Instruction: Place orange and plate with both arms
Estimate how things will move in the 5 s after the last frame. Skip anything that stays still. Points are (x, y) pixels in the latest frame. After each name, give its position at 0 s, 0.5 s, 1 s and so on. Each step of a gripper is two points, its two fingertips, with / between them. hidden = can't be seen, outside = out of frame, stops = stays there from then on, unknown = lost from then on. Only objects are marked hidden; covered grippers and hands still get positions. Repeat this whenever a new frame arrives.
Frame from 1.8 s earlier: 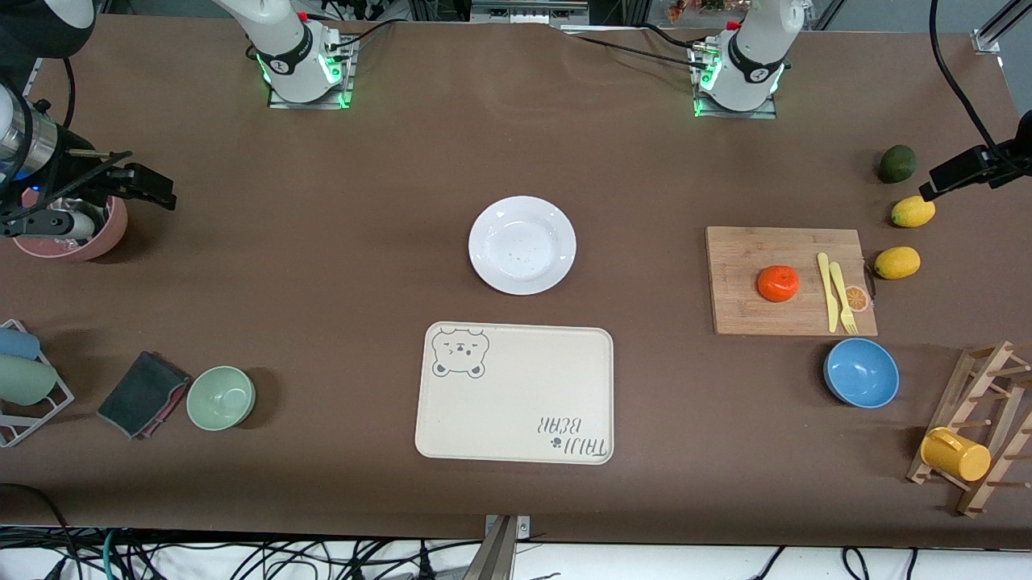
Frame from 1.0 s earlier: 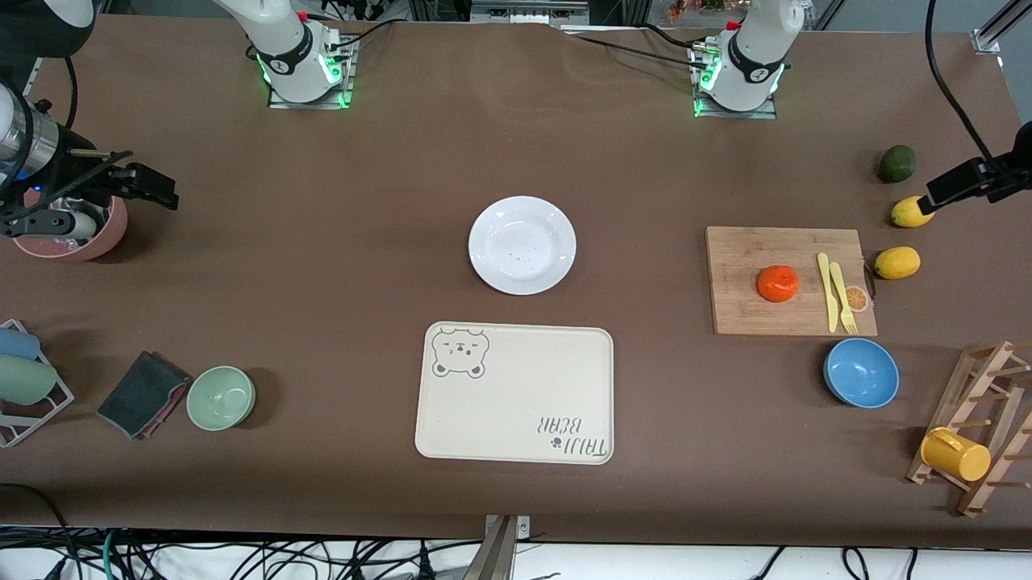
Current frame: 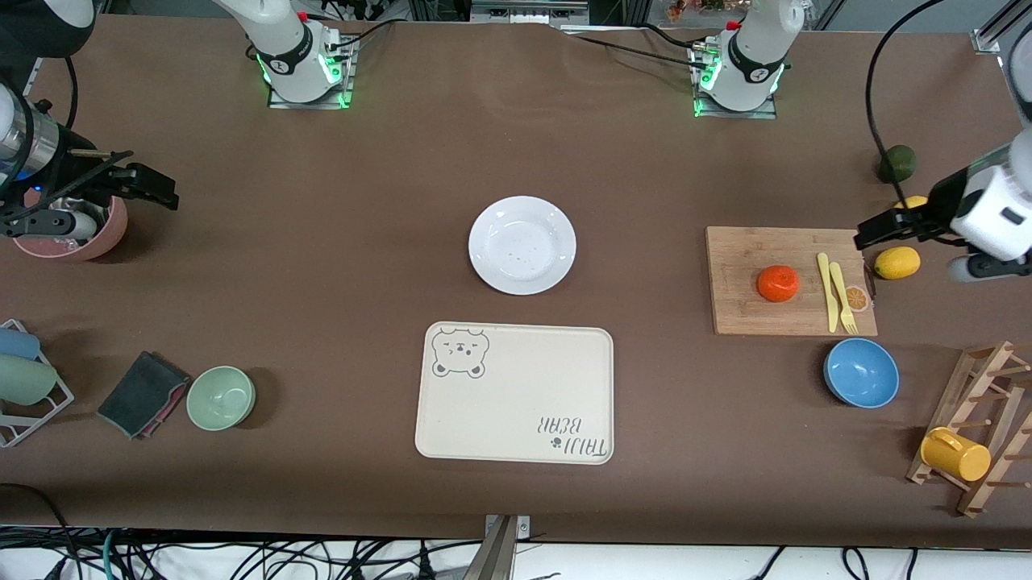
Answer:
orange: (777, 284) (777, 284) (777, 284) (777, 284) (777, 284) (776, 286) (696, 273) hidden hidden (514, 242) (514, 242)
robot's left gripper: (861, 242)/(918, 234) (833, 243)/(888, 237) (808, 264)/(856, 256) (779, 285)/(821, 278) (763, 286)/(804, 279) (763, 283)/(794, 278) (691, 273)/(726, 274) (542, 232)/(576, 237) (506, 234)/(537, 237) (501, 240)/(542, 241) (638, 267)/(685, 258)

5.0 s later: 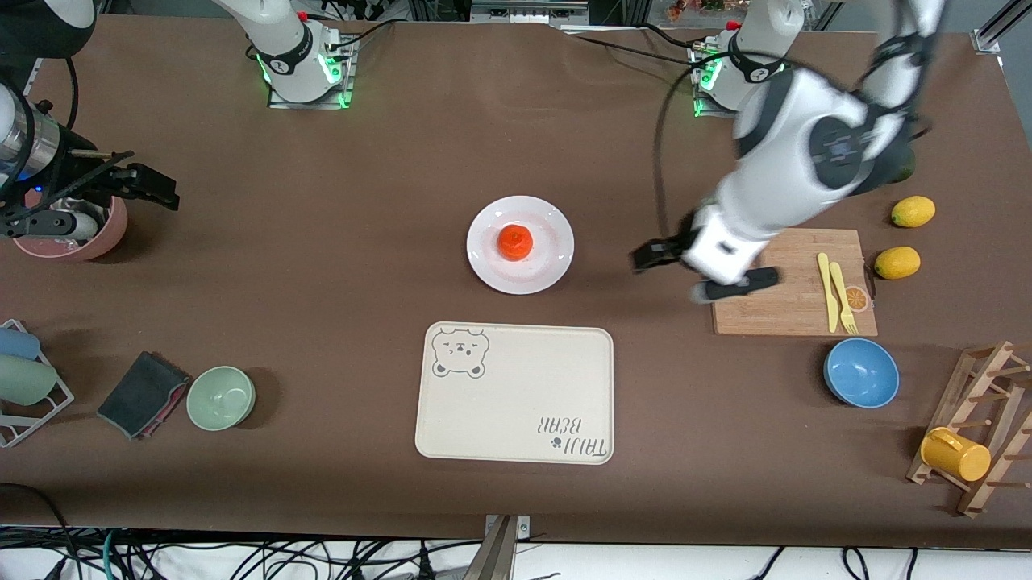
orange: (514, 242) (514, 242) (514, 242) (514, 242) (514, 242) (514, 242) (514, 242) (514, 242) (520, 243) (515, 282) (509, 334)
white plate: (519, 245) (519, 245) (519, 245) (519, 245) (519, 245) (519, 245) (519, 245) (519, 245) (525, 246) (520, 284) (514, 335)
robot's left gripper: (638, 267)/(685, 258) (847, 202)/(903, 191) (883, 177)/(944, 166) (879, 177)/(939, 165) (869, 194)/(930, 183) (847, 201)/(912, 194) (826, 197)/(892, 193) stops
robot's right gripper: (112, 201)/(173, 204) (175, 217)/(230, 215) (262, 226)/(303, 224) (323, 232)/(354, 232) (383, 227)/(409, 223) (427, 227)/(452, 222) (450, 234)/(472, 230) (465, 245)/(485, 241) (480, 243)/(482, 243) (477, 267)/(478, 267) (466, 320)/(467, 320)

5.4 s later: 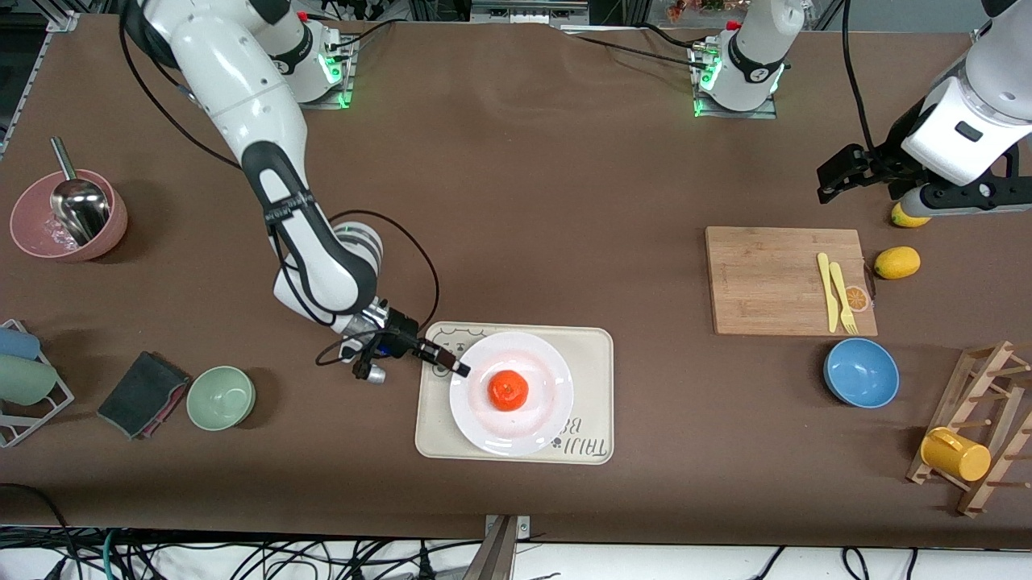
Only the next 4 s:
robot's right gripper: (466, 370)/(467, 370) (465, 389)/(467, 390) (444, 392)/(465, 392) (398, 381)/(431, 372) (291, 306)/(336, 294) (204, 236)/(257, 229) (137, 190)/(196, 187) (110, 207)/(169, 208) (102, 209)/(160, 212)

